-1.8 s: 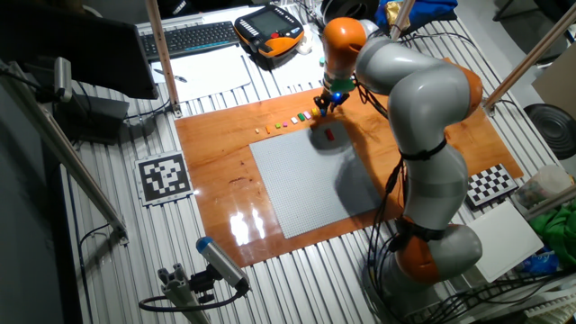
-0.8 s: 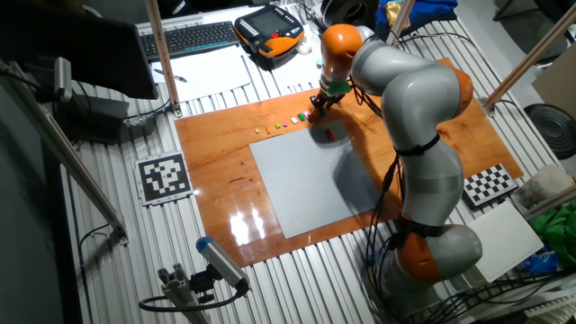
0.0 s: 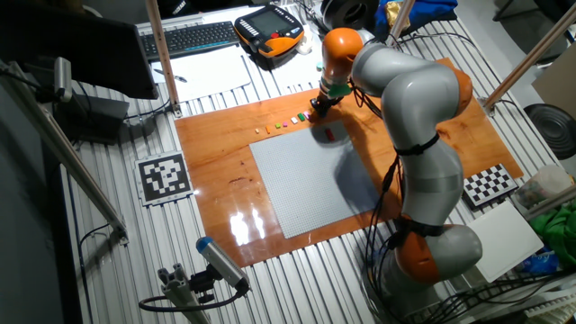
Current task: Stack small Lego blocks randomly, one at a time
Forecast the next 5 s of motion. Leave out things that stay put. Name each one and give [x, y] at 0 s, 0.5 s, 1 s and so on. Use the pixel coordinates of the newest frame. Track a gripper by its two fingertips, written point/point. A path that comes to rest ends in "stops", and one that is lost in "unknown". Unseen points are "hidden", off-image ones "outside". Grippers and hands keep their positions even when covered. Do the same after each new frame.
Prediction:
blue Lego block: [323, 112] [322, 114] [325, 121] [327, 125] [328, 129] [328, 132] stops
gripper: [319, 112]/[324, 111] [320, 114]/[323, 113] [323, 121]/[326, 120] [325, 125]/[328, 124] [325, 126]/[328, 125] [328, 130]/[331, 129] [327, 135]/[331, 134] stops

